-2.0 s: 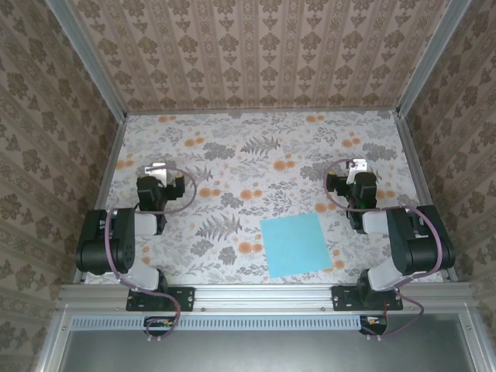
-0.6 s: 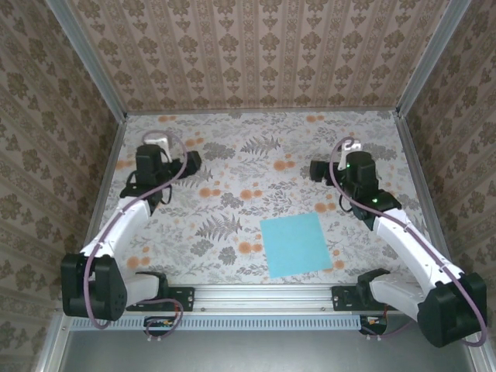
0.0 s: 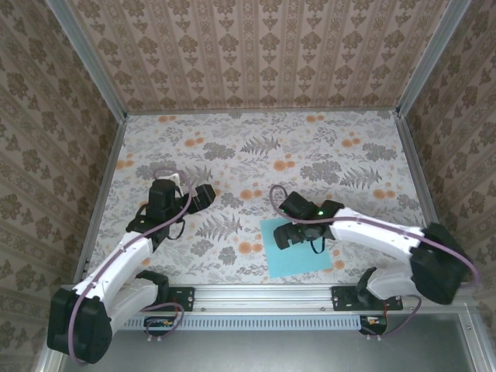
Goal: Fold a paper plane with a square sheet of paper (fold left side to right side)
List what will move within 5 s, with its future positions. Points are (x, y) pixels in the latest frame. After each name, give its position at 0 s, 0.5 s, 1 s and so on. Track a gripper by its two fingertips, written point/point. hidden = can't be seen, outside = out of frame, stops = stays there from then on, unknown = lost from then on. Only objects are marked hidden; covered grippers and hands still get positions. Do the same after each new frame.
light blue square paper: (295, 244) (292, 243) (281, 213) (276, 196) (276, 196) (276, 196) (274, 194) (272, 192) (279, 173) (283, 159) (278, 157)
robot's left gripper: (189, 199)/(210, 190) (186, 197)/(208, 188) (186, 193)/(208, 184) (208, 192)/(226, 185) (249, 198)/(259, 194) (250, 205)/(258, 201) (252, 205)/(258, 202) (242, 192)/(252, 187) (222, 162)/(233, 156) (229, 142)/(235, 147) (251, 144)/(253, 155)
robot's right gripper: (282, 238)/(308, 229) (273, 240)/(298, 230) (264, 206)/(287, 200) (260, 190)/(284, 186) (279, 180)/(304, 179) (278, 186)/(302, 185) (270, 191)/(293, 189) (271, 194)/(279, 194) (274, 171)/(279, 171) (281, 159)/(283, 155) (280, 158)/(280, 153)

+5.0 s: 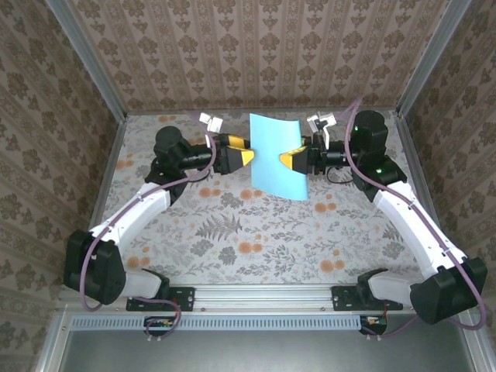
light blue square paper: (278, 157) (277, 157) (273, 164) (271, 193) (266, 204) (266, 202) (269, 201) (270, 200) stops
robot's left gripper: (251, 144)/(253, 154) (259, 154)/(259, 154) (253, 162)/(253, 162) (248, 192)/(248, 192) (243, 200)/(243, 200) (244, 196)/(249, 194) (257, 195)/(267, 192) (262, 194)/(265, 193) (263, 194)/(263, 194) (262, 194)/(263, 194) (252, 195)/(261, 193)
robot's right gripper: (280, 158)/(280, 153) (279, 157)/(279, 152) (285, 154)/(295, 149) (293, 175)/(313, 176) (286, 196)/(294, 198) (283, 204)/(290, 205) (283, 202)/(291, 205) (274, 187)/(282, 192) (267, 190)/(271, 192) (269, 190)/(269, 190) (277, 193)/(278, 194)

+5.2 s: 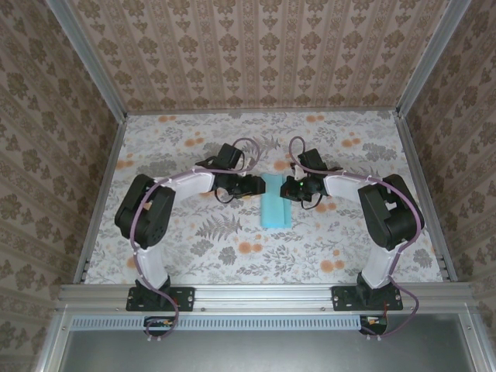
robot's left gripper: (253, 194)/(264, 192) (260, 198)/(272, 196) (260, 200)/(272, 199) stops
robot's right gripper: (281, 195)/(282, 195) (285, 197)/(287, 197) (286, 196)/(288, 197) (293, 188)/(304, 191) (301, 184)/(322, 191) (303, 182)/(324, 189) (303, 182)/(324, 189) (302, 182)/(323, 190) (297, 193)/(306, 196) (288, 200)/(288, 200) (288, 204)/(288, 204)

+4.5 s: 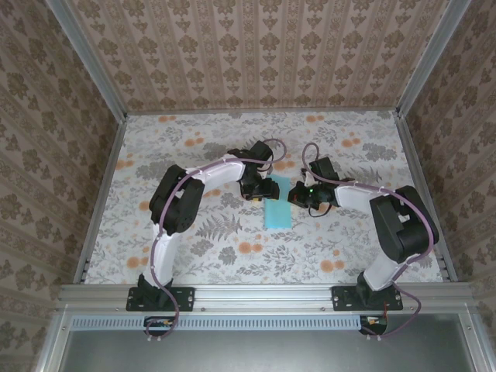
robot's left gripper: (261, 201)/(274, 200) (261, 201)/(274, 200) (261, 200)/(276, 200) (268, 192)/(278, 192) (278, 199)/(281, 199) (272, 205)/(274, 205) (267, 205)/(268, 205) (261, 198)/(263, 198) (271, 204)/(272, 204) stops
robot's right gripper: (288, 200)/(288, 200) (288, 204)/(288, 204) (288, 204)/(288, 205) (288, 204)/(288, 204) (288, 204)/(288, 204) (288, 205)/(288, 205) (288, 205)/(289, 205) (288, 205)/(289, 205) (288, 205)/(288, 205) (288, 203)/(288, 203) (279, 189)/(279, 189)

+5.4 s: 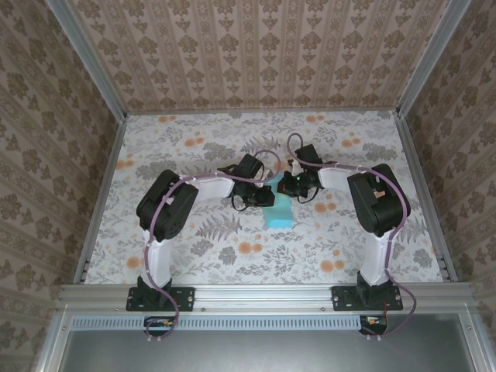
robot's left gripper: (271, 205)/(272, 205) (270, 210)/(272, 210) (268, 219)/(270, 219) (266, 226)/(269, 227) (264, 231)/(267, 231) (260, 216)/(263, 216) (267, 207)/(269, 207) (267, 207)/(269, 207) (267, 207)/(270, 207) (267, 207)/(270, 207) (271, 201)/(275, 201)
robot's right gripper: (278, 192)/(278, 192) (278, 193)/(278, 193) (278, 193)/(278, 193) (278, 193)/(278, 194) (278, 193)/(278, 194) (278, 194)/(278, 194) (278, 194)/(278, 194) (278, 192)/(280, 192) (285, 205)/(286, 205) (288, 222)/(289, 222) (288, 222)/(289, 222)

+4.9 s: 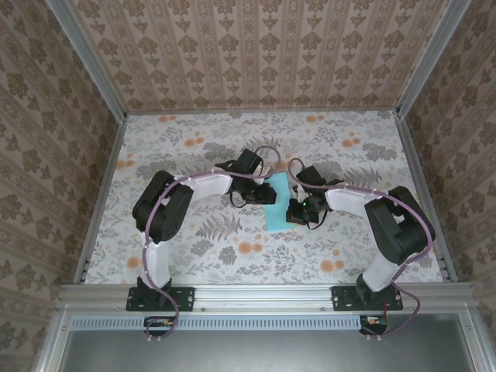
robot's left gripper: (270, 202)/(274, 202) (269, 200)/(271, 200) (269, 200)/(270, 200) (266, 197)/(267, 197) (266, 188)/(267, 188) (263, 178)/(265, 178) (258, 172)/(261, 171) (248, 171)/(251, 170) (260, 191)/(263, 190) (260, 195)/(263, 195) (260, 195)/(263, 195)
robot's right gripper: (288, 222)/(289, 222) (288, 222)/(289, 222) (289, 222)/(289, 222) (289, 222)/(289, 222) (287, 220)/(288, 220) (287, 220)/(287, 220) (284, 219)/(286, 219) (277, 202)/(285, 205) (284, 201)/(297, 206) (284, 210)/(296, 215) (282, 213)/(293, 218)

